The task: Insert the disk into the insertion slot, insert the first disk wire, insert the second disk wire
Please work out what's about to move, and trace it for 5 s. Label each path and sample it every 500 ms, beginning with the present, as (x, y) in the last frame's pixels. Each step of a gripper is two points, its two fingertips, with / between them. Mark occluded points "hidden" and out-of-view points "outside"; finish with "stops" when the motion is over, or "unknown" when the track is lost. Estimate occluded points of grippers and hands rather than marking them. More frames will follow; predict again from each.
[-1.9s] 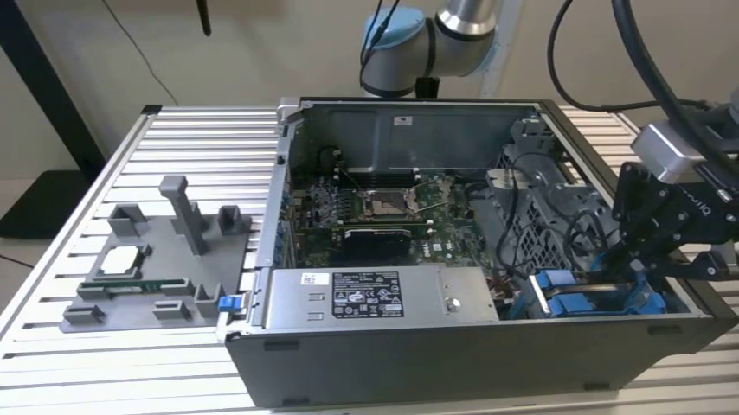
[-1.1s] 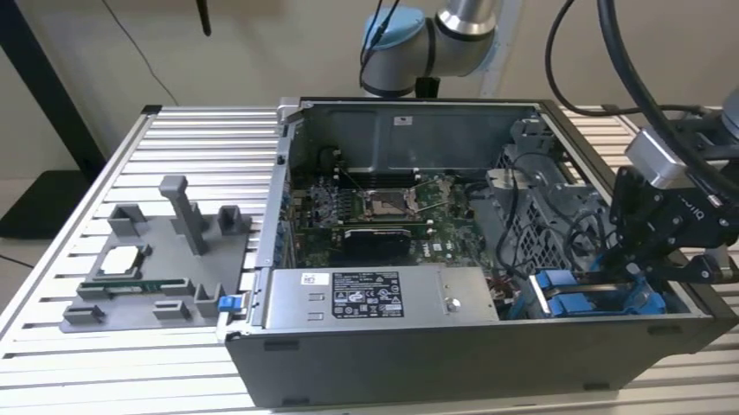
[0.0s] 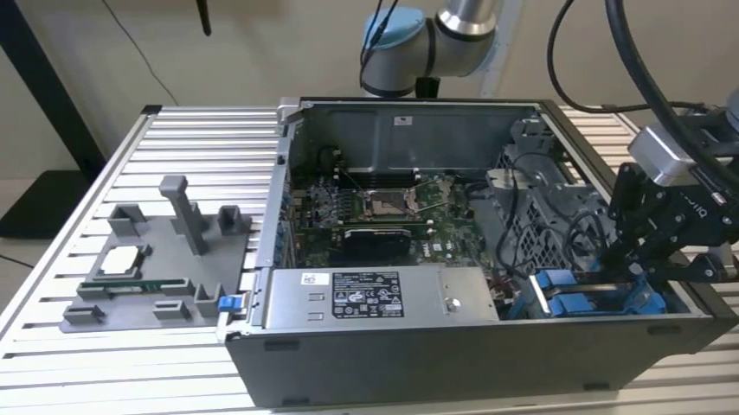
gripper: (602, 222)/(649, 293) (608, 213)/(657, 285) (610, 210)/(660, 282) (611, 209)/(661, 281) (611, 209)/(661, 281) (613, 209)/(664, 281) (622, 208)/(674, 280) (632, 207)/(685, 278) (633, 202)/(682, 274) (635, 209)/(684, 282) (634, 207)/(680, 281)

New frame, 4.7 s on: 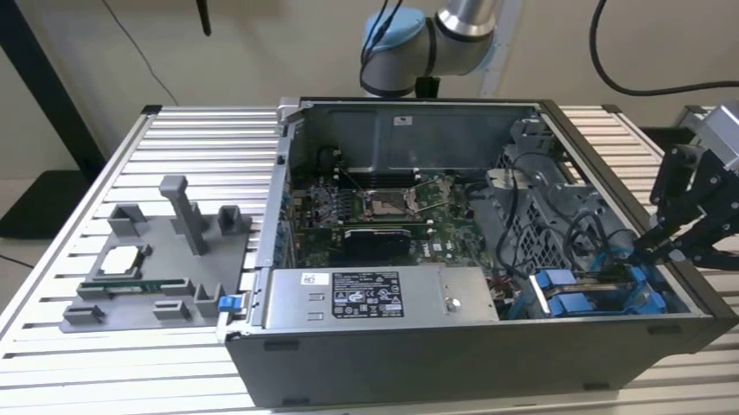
gripper: (635, 210)/(684, 284) (633, 205)/(678, 279) (632, 200)/(673, 275) (630, 197)/(668, 272) (632, 230)/(632, 230) (628, 226)/(628, 226) (633, 214)/(633, 214) (624, 211)/(624, 211) (612, 212)/(612, 212) (606, 217)/(606, 217) (607, 226)/(607, 226)

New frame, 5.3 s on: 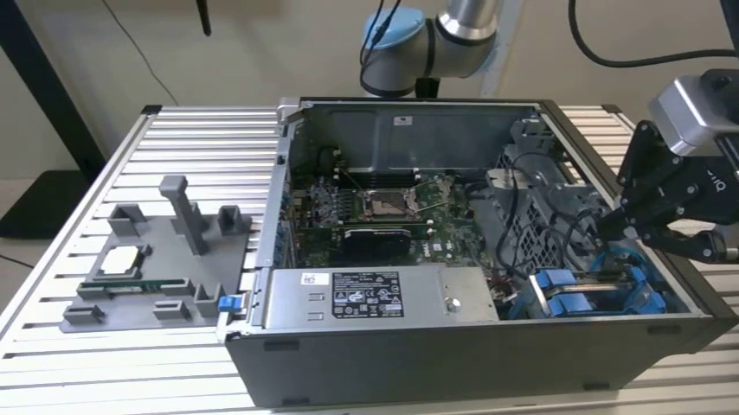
gripper: (609, 230)/(609, 230) (609, 232)/(609, 232) (610, 234)/(610, 234) (612, 242)/(612, 242) (612, 251)/(612, 251) (599, 256)/(599, 256) (592, 258)/(592, 258) (590, 257)/(590, 257) (588, 255)/(588, 255) (593, 256)/(593, 256) (595, 256)/(595, 256)

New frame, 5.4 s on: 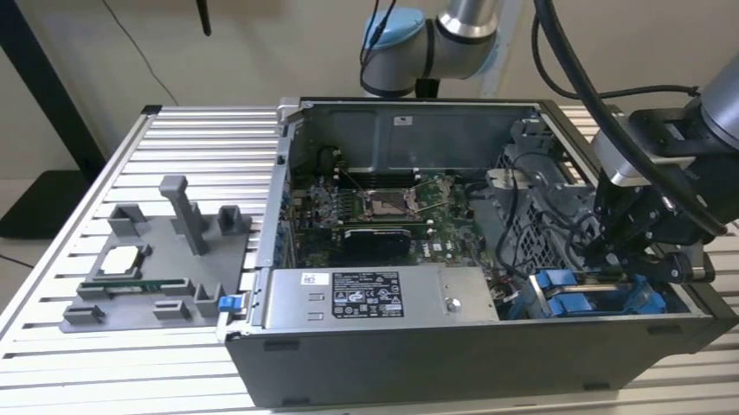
gripper: (596, 258)/(596, 258) (597, 263)/(597, 263) (599, 265)/(599, 265) (599, 265)/(599, 265) (600, 265)/(600, 265) (600, 265)/(600, 265) (600, 265)/(600, 265) (600, 265)/(600, 265) (600, 266)/(600, 266) (593, 250)/(610, 283) (587, 226)/(626, 301)

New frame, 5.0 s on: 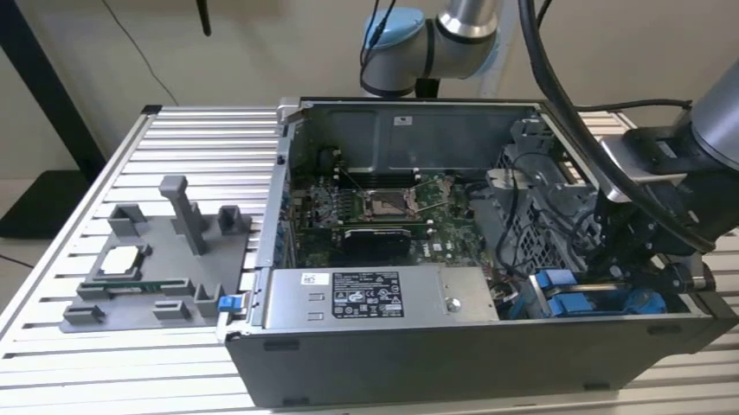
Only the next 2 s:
gripper: (587, 226)/(626, 301) (595, 215)/(635, 291) (600, 207)/(642, 283) (604, 201)/(648, 277) (606, 197)/(651, 274)

